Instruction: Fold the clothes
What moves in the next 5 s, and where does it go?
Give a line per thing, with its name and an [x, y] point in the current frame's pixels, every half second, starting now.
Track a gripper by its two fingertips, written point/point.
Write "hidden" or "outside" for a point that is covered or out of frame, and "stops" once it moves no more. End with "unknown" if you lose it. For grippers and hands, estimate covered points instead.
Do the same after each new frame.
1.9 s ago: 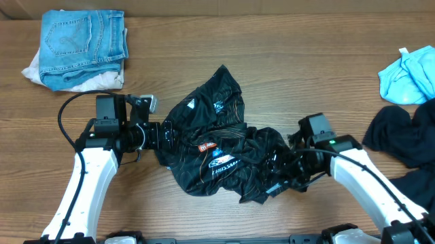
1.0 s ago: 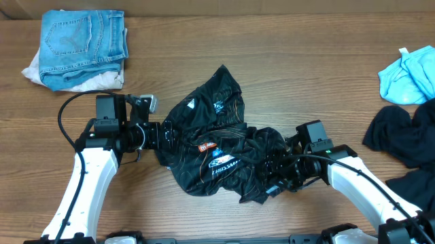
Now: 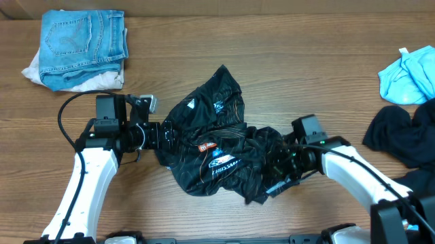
black printed T-shirt: [222, 146] [226, 144] [228, 144] [228, 144] [228, 144] [228, 144] [228, 144] [228, 144] [228, 144] [224, 142] [237, 136]
robot's left gripper: [153, 132]/[180, 131] [152, 132]/[180, 131] [153, 135]/[180, 133] [163, 135]/[190, 132] [183, 132]/[211, 132] [192, 126]/[201, 125] [196, 125]/[196, 125] [196, 125]/[196, 125] [196, 125]/[196, 125] [194, 104]/[194, 104] [156, 74]/[156, 74]
robot's right gripper: [262, 173]/[262, 173] [289, 108]/[291, 109] [326, 83]/[340, 90] [298, 96]/[328, 109] [297, 99]/[328, 112] [297, 113]/[321, 123] [281, 139]/[303, 151] [278, 142]/[299, 154] [286, 149]/[287, 150] [295, 135]/[295, 135] [334, 95]/[334, 95]

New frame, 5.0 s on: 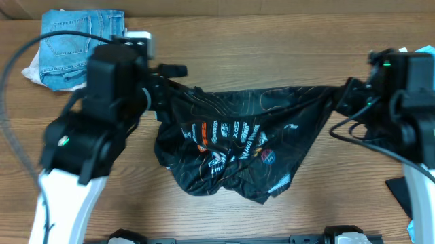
black printed T-shirt: [237, 136] [230, 120] [206, 118] [223, 100] [223, 85] [214, 108] stops
robot's left gripper: [156, 74]/[156, 74] [82, 70]/[82, 70] [5, 82]/[5, 82] [43, 10]/[44, 10] outside [127, 23]/[160, 23] [116, 41]/[160, 37] [107, 76]/[155, 68] [98, 114]/[148, 104] [123, 183]/[163, 170] [145, 204]/[179, 192]
robot's right gripper: [334, 95]/[334, 95] [382, 75]/[382, 75] [418, 70]/[418, 70] [404, 27]/[404, 27] outside [309, 11]/[340, 26] [332, 35]/[370, 52] [334, 54]/[375, 72] [343, 96]/[386, 112] [322, 108]/[360, 123] [321, 96]/[359, 110]

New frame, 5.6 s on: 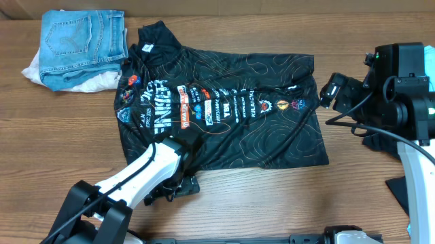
robot's left gripper: [152, 203]/[184, 194] [148, 191]/[178, 182] [153, 186]/[157, 185] [144, 172]/[164, 169] [164, 181]/[185, 185] [179, 182]/[198, 188] [183, 181]/[200, 187] [176, 181]/[192, 185] [187, 185]/[187, 185] stops
robot's right gripper: [321, 95]/[359, 109] [322, 94]/[360, 108] [316, 97]/[353, 111] [315, 108]/[351, 122] [304, 127]/[337, 141] [304, 125]/[337, 140] [307, 124]/[340, 139] [327, 121]/[358, 142] [326, 122]/[356, 142] [308, 150]/[334, 170] [304, 164]/[322, 183]

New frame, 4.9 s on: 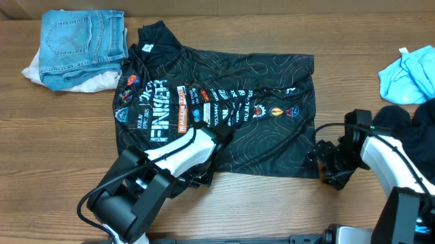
robot's left gripper: [187, 185]/[187, 185] [187, 185]/[187, 185] [187, 185]/[187, 185] [182, 184]/[183, 184] [176, 189]/[176, 189] [198, 145]/[198, 145] [186, 126]/[200, 131] [201, 152]/[219, 162] [218, 167]/[224, 171] [203, 145]/[221, 156] [208, 141]/[224, 153]
robot's right gripper: [305, 163]/[323, 181] [306, 171]/[316, 185] [307, 170]/[311, 175] [312, 174]/[312, 175] [323, 169]/[323, 169] [326, 167]/[326, 167] stops

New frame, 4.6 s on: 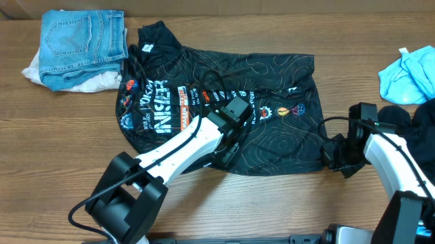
robot's left gripper: [204, 142]/[223, 154] [210, 142]/[223, 151] [216, 146]/[216, 146] [207, 117]/[207, 117] [181, 118]/[202, 126] [211, 139]/[228, 152] [213, 138]/[228, 150] [213, 147]/[225, 157] [215, 153]/[219, 157] [214, 152]/[214, 152] [201, 157]/[203, 158]

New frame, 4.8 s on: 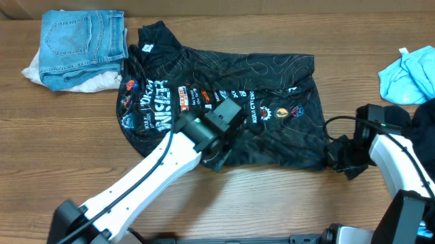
robot's left gripper: [205, 153]/[207, 155] [197, 158]/[200, 159] [205, 184]/[219, 195] [208, 183]/[223, 197] [211, 185]/[223, 195] [214, 185]/[223, 193] [213, 180]/[222, 188] [217, 183]/[219, 185] [210, 187]/[210, 187] [195, 174]/[195, 174] [172, 173]/[172, 173]
robot's right gripper: [328, 165]/[328, 165] [331, 165]/[331, 166] [331, 163]/[331, 163] [331, 163]/[331, 163] [331, 163]/[331, 163] [331, 163]/[331, 163] [330, 163]/[330, 163] [330, 163]/[330, 163] [332, 165]/[332, 165] [342, 157]/[342, 157] [355, 150]/[355, 150]

